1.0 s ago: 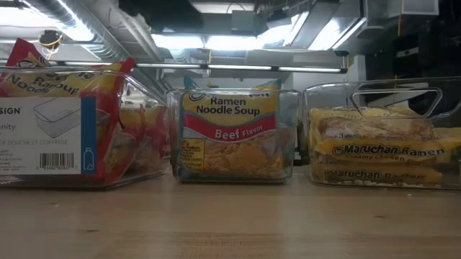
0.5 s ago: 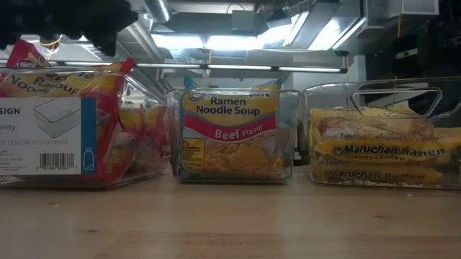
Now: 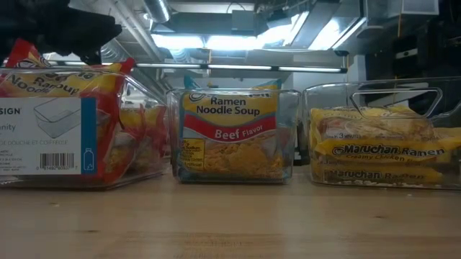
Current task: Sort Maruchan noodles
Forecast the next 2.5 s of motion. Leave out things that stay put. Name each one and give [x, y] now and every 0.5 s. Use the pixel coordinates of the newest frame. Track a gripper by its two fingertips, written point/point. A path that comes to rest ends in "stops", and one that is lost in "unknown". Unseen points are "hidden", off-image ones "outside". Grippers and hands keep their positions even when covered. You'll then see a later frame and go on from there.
robot's left gripper: [120, 24]/[113, 18] [116, 59]/[111, 53] [104, 54]/[96, 48] stops

